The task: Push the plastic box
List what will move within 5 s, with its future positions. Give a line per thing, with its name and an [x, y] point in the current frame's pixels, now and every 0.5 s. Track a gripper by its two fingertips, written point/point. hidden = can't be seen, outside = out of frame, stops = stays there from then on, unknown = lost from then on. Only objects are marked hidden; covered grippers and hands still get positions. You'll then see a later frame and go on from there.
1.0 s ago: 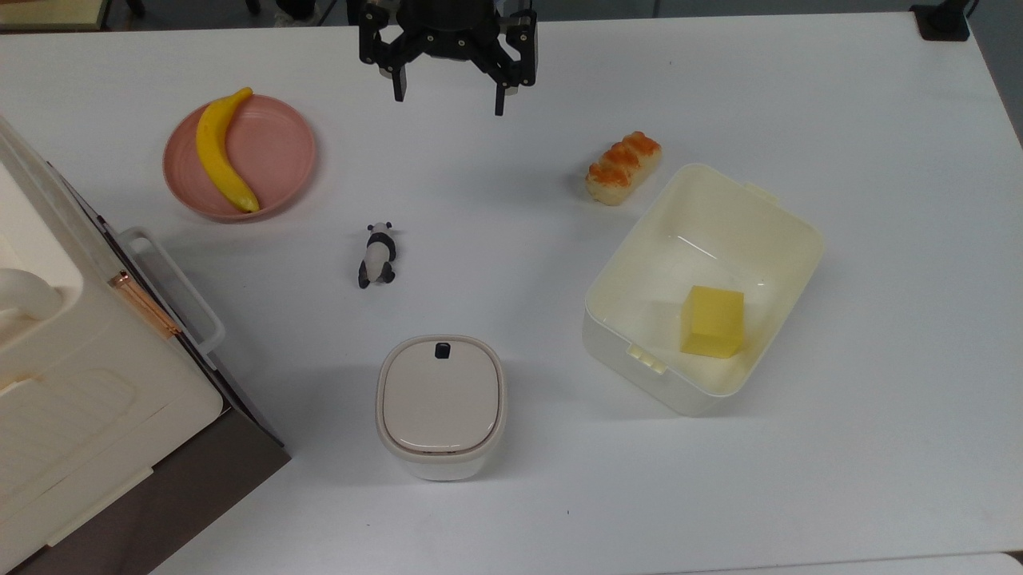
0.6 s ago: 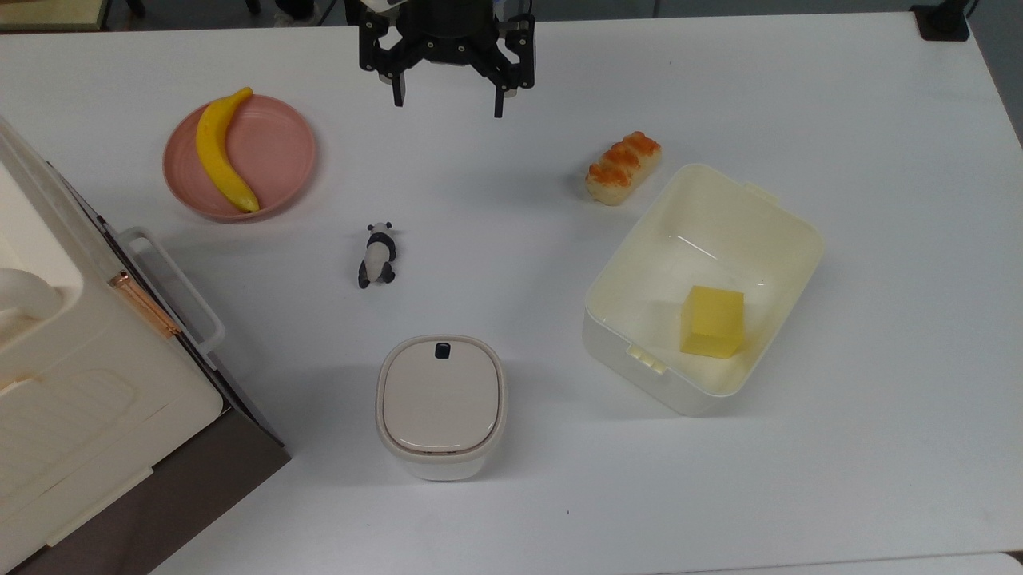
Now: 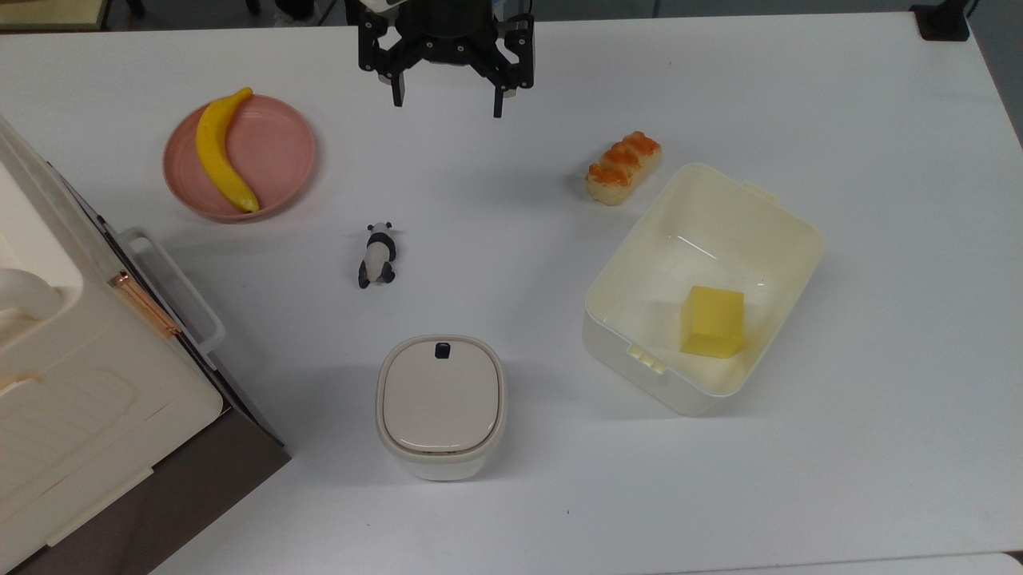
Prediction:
translucent plastic box: [702, 289] [702, 289] [702, 289] [702, 289] [702, 289] [702, 289] [702, 289] [702, 289] [726, 305] [750, 315] [753, 316]
yellow cube: [713, 321] [713, 321] [713, 321] [713, 321] [713, 321] [713, 321] [713, 321] [713, 321] [737, 337] [758, 347] [761, 348]
gripper: [403, 101]/[493, 111] [403, 101]/[493, 111] [405, 104]/[490, 111] [408, 100]/[494, 104] [436, 116]/[524, 116] [514, 160]/[587, 126] [568, 215]/[611, 165] [597, 241]/[634, 191] [628, 274]/[663, 226] [657, 277]/[693, 231] [554, 218]/[626, 195]

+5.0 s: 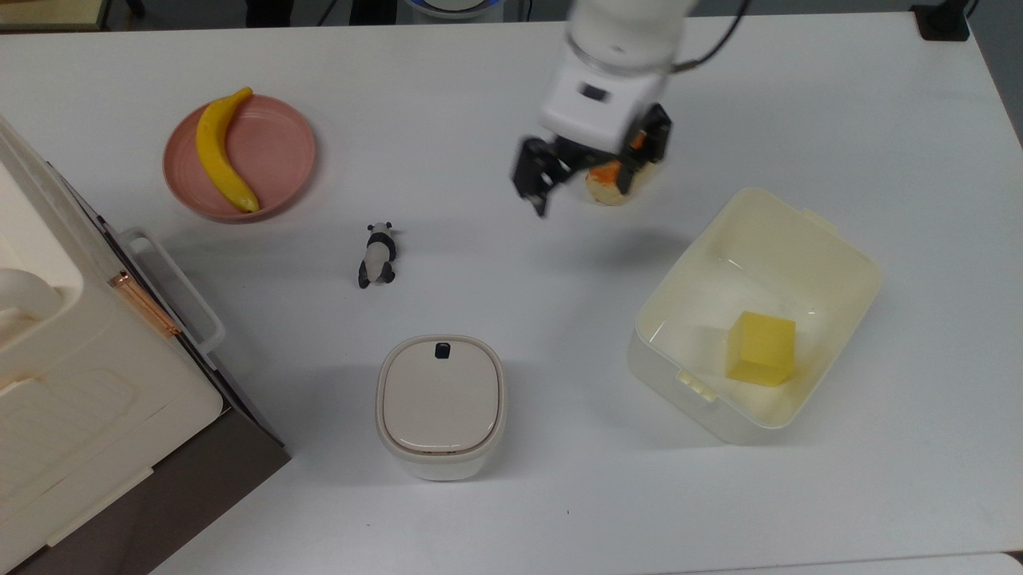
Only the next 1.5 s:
gripper: [546, 213]/[620, 192] [429, 126]/[515, 126] [393, 115]/[481, 120] [385, 105]/[474, 113]

